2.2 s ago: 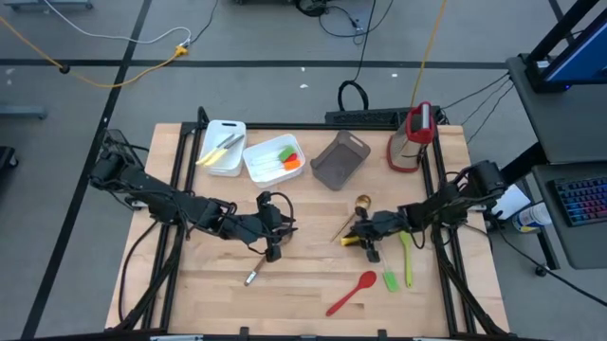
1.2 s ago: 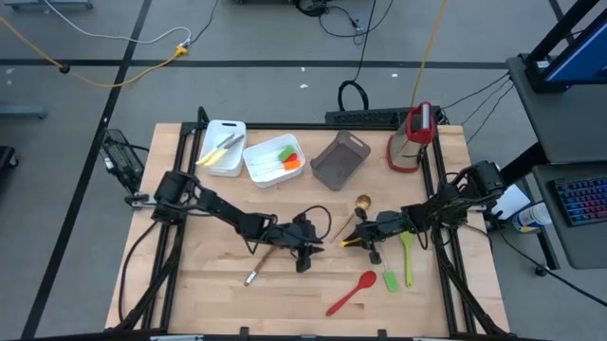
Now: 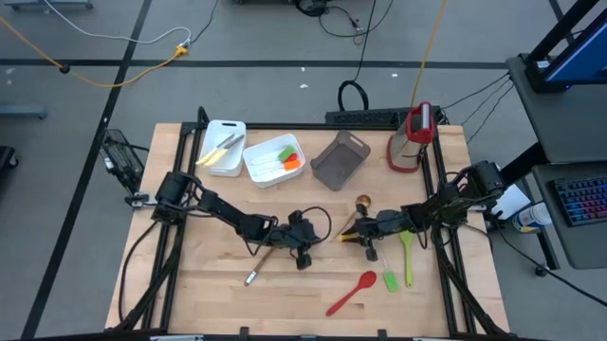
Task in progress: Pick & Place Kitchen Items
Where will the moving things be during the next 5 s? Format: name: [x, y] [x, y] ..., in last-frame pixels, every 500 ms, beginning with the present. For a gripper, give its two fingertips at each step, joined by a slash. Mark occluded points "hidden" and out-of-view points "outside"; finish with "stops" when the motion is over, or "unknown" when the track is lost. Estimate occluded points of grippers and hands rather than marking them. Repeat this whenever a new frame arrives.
yellow silicone brush: [337, 239] [316, 213] [295, 188] [282, 172] stops
robot's left gripper: [321, 238]/[321, 238] [319, 235]/[319, 235] [300, 206]/[300, 206] [272, 166]/[272, 167] [275, 169]/[275, 170] [275, 170]/[277, 175] [279, 165]/[282, 169] [288, 181]/[288, 183] stops
robot's right gripper: [342, 242]/[341, 238] [337, 242]/[335, 230] [338, 245]/[336, 233] [339, 245]/[336, 233] [338, 244]/[336, 233] [339, 247]/[337, 235] [347, 265]/[343, 252] [360, 275]/[360, 262] [384, 257]/[391, 248] [384, 260]/[389, 252] [364, 234]/[368, 226]

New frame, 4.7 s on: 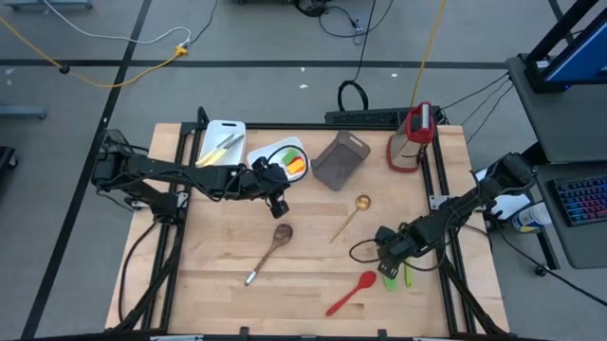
green silicone brush: [387, 270] [387, 269] [387, 268] [387, 268] [387, 268] hidden hidden hidden [352, 217] [350, 215] [339, 210]
robot's left gripper: [291, 184]/[291, 184] [290, 184]/[291, 184] [291, 185]/[291, 185] [291, 185]/[291, 185] [291, 184]/[291, 184] [291, 182]/[291, 183] [290, 180]/[290, 180] [300, 199]/[301, 200] [307, 206]/[307, 210] [320, 207]/[321, 217] [323, 201]/[324, 214]
robot's right gripper: [383, 252]/[387, 245] [354, 230]/[357, 222] [375, 263]/[378, 255] [393, 282]/[399, 276] [385, 278]/[391, 271] [394, 264]/[394, 263] [374, 249]/[374, 248] [357, 220]/[357, 219] [346, 213]/[346, 212] [349, 215]/[350, 214] [340, 208]/[341, 207]

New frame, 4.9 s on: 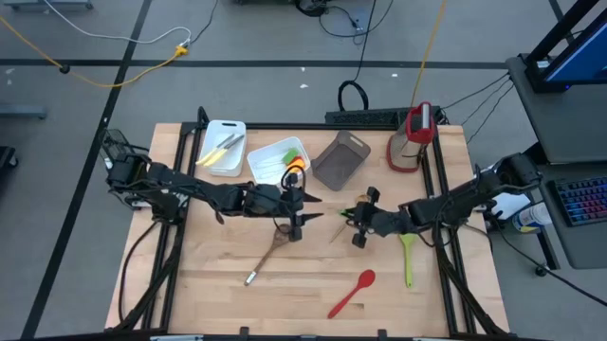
green silicone brush: [341, 211] [328, 207] [324, 207] [324, 207] [323, 206] [323, 206] [323, 206] [324, 207] [318, 201] [307, 189] [293, 171]
robot's left gripper: [322, 200]/[324, 213] [324, 196]/[326, 209] [324, 199]/[324, 208] [324, 203]/[324, 203] [323, 201]/[323, 202] [324, 202]/[324, 203] [325, 203]/[326, 204] [324, 205]/[324, 206] [324, 205]/[324, 206] [323, 203]/[323, 203] [297, 171]/[297, 171]
robot's right gripper: [342, 211]/[342, 210] [333, 209]/[333, 208] [331, 207]/[331, 206] [330, 210]/[330, 209] [328, 214]/[331, 206] [331, 215]/[334, 207] [331, 215]/[332, 213] [330, 214]/[330, 213] [328, 212]/[328, 212] [327, 214]/[328, 210] [329, 217]/[331, 209]

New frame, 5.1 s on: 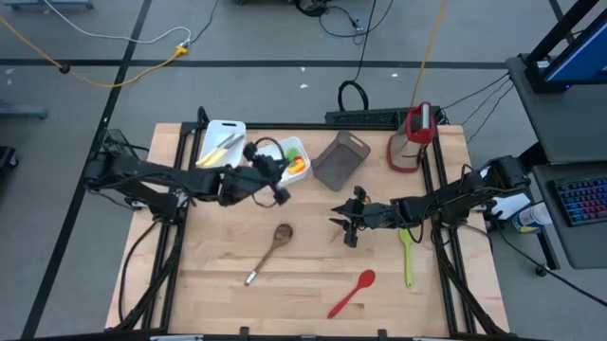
robot's left gripper: [291, 160]/[291, 161] [289, 147]/[289, 147] [282, 156]/[283, 156] [276, 163]/[282, 168] [295, 177]/[300, 185] [298, 201]/[301, 210] stops
robot's right gripper: [329, 217]/[331, 210] [330, 218]/[332, 210] [329, 217]/[331, 210] [329, 218]/[331, 210] [330, 224]/[331, 216] [337, 225]/[337, 216] [345, 224]/[343, 213] [351, 226]/[347, 215] [350, 224]/[347, 213] [350, 218]/[349, 217] [347, 224]/[346, 223]

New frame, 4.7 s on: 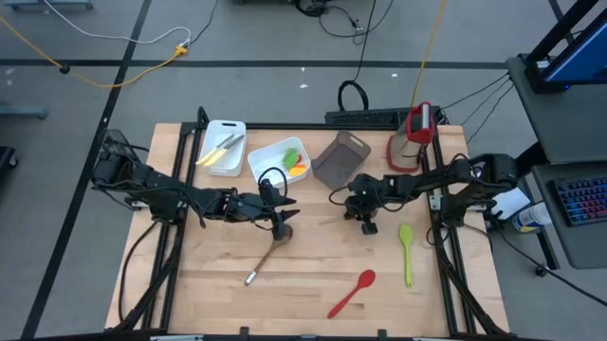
gold metal spoon: [349, 214] [342, 201] [336, 188] [328, 170] [333, 160] [338, 159] [339, 160] stops
robot's left gripper: [297, 201]/[300, 210] [297, 201]/[300, 210] [297, 202]/[300, 210] [297, 201]/[300, 209] [297, 197]/[300, 206] [296, 197]/[300, 206] [296, 197]/[300, 206] [296, 199]/[299, 207] [284, 223]/[288, 231] [268, 243]/[272, 250] [266, 247]/[270, 254]
robot's right gripper: [349, 219]/[349, 218] [344, 223]/[344, 222] [333, 190]/[332, 189] [328, 168]/[327, 167] [333, 157]/[333, 156] [334, 159]/[334, 157] [334, 160]/[333, 154] [329, 168]/[329, 160] [326, 207]/[323, 196] [332, 242]/[326, 231] [345, 282]/[337, 272]

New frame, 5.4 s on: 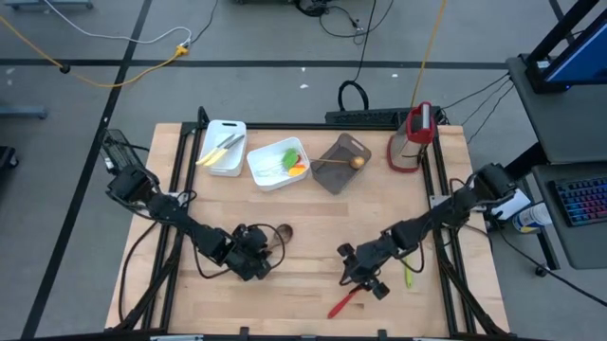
wooden spoon: [270, 250] [269, 244] [306, 219] [315, 197] [325, 174] [330, 161] stops
robot's left gripper: [267, 245]/[271, 252] [269, 243]/[269, 244] [305, 220]/[305, 221] [332, 167]/[333, 169] [333, 161]/[333, 162] [332, 161]/[333, 162] [335, 160]/[337, 165] [338, 162]/[340, 167] [328, 165]/[330, 171] [314, 170]/[317, 176] [312, 175]/[314, 182]
robot's right gripper: [349, 293]/[342, 283] [347, 295]/[340, 285] [354, 284]/[347, 274] [367, 259]/[362, 248] [367, 253]/[363, 243] [365, 254]/[361, 244] [359, 258]/[355, 247] [354, 273]/[348, 259] [353, 294]/[346, 280] [349, 304]/[343, 291] [346, 300]/[343, 294]

